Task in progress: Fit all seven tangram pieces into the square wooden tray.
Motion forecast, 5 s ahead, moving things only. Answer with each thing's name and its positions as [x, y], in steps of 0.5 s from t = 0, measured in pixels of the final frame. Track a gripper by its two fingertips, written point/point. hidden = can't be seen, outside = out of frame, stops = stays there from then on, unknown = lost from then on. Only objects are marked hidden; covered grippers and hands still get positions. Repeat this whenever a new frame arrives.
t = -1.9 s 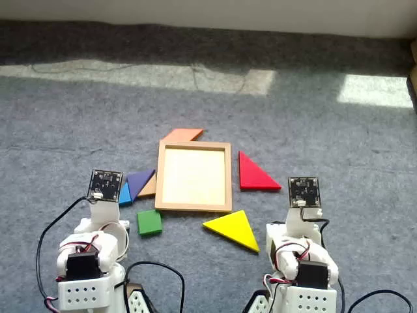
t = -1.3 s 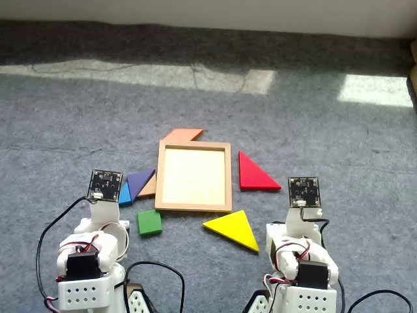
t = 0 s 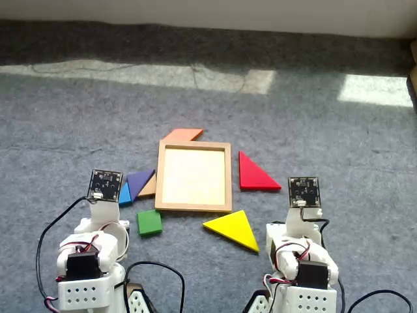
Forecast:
red triangle piece: [254, 175] [254, 175] [254, 175] [254, 175] [254, 175] [254, 175] [254, 175] [254, 175] [257, 177] [259, 180] [261, 182]
right gripper: [289, 226]/[295, 226] [289, 226]/[295, 226] [290, 216]/[305, 219] [282, 207]/[305, 207] [269, 198]/[293, 191] [256, 191]/[278, 176] [247, 187]/[269, 169] [245, 184]/[266, 167] [246, 185]/[266, 169] [248, 188]/[268, 172] [250, 192]/[269, 175]

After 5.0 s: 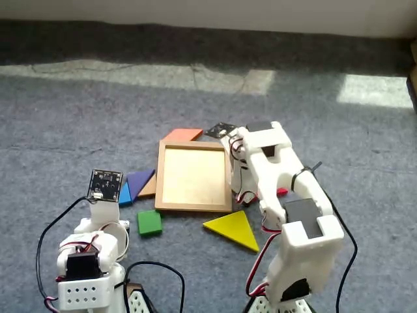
red triangle piece: [261, 182] [263, 185] [266, 193] hidden [267, 201] [279, 208] [282, 212] [282, 213] [282, 213] [282, 212] [282, 209]
right gripper: [250, 192]/[269, 175] [251, 188]/[272, 173] [256, 198]/[276, 183] [260, 214]/[280, 198] [264, 216]/[284, 201] [269, 209]/[289, 194] [267, 197]/[288, 184] [278, 210]/[301, 199] [281, 233]/[304, 221] [277, 237]/[300, 224] [276, 229]/[298, 216]

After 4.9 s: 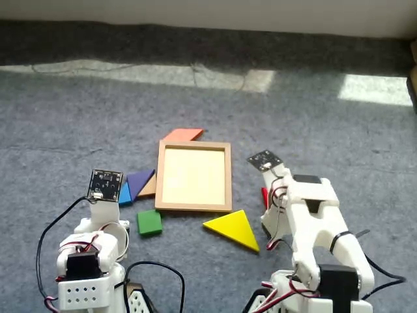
red triangle piece: [282, 209] hidden hidden hidden [301, 170] [300, 167] [299, 167] [297, 168] [295, 168] stops
right gripper: [274, 235]/[296, 222] [280, 202]/[304, 193] [284, 179]/[308, 172] [283, 170]/[309, 167] [281, 162]/[309, 163] [279, 158]/[309, 162] [278, 157]/[309, 160] [277, 161]/[309, 159] [276, 165]/[309, 159] [274, 169]/[310, 161] [272, 173]/[310, 165]

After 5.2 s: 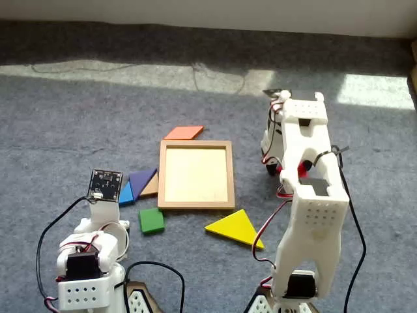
red triangle piece: [294, 169] [294, 169] [295, 171] [293, 173] [293, 175] [293, 174] [278, 170] [259, 166] [232, 169] [216, 171] [214, 174]
right gripper: [272, 173]/[308, 166] [276, 175]/[306, 169] [277, 176]/[305, 172] [278, 177]/[304, 172] [276, 180]/[310, 173] [276, 182]/[310, 174] [258, 176]/[292, 167] [235, 168]/[269, 159] [213, 171]/[244, 163] [199, 173]/[229, 168] [196, 178]/[227, 173]

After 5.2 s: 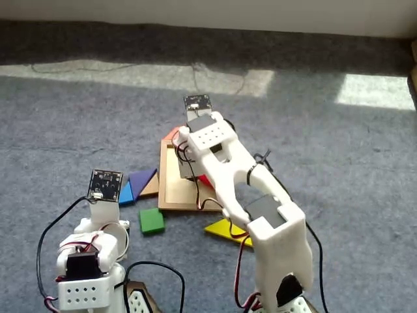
right gripper: [195, 180]/[227, 175] [194, 185]/[225, 179] [195, 188]/[226, 181] [202, 184]/[232, 175] [206, 185]/[234, 175] [208, 188]/[236, 176] [214, 191]/[240, 178] [230, 192]/[255, 183] [246, 193]/[270, 187] [255, 194]/[279, 189] [255, 192]/[279, 188]

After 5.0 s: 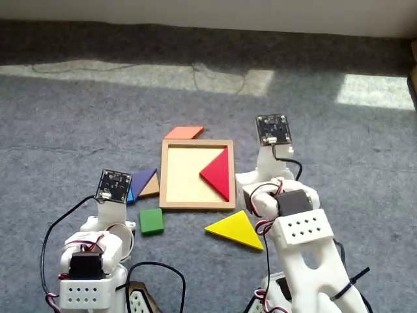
green square piece: [152, 220] [152, 220] [152, 220] [152, 220] [152, 220] [152, 220] hidden hidden hidden [133, 138] [127, 136]
left gripper: [112, 224]/[117, 226] [105, 220]/[110, 221] [86, 209]/[93, 211] [120, 216]/[135, 236] [137, 215]/[155, 243] [143, 212]/[157, 239] [141, 204]/[155, 228] [136, 192]/[152, 213] [143, 157]/[161, 175] [138, 128]/[161, 145] [118, 125]/[147, 147]
right gripper: [255, 192]/[279, 188] [263, 186]/[288, 184] [265, 185]/[289, 183] [266, 184]/[291, 183] [267, 184]/[292, 183] [268, 185]/[293, 183] [269, 184]/[293, 183] [270, 183]/[295, 183] [275, 182]/[299, 185] stops

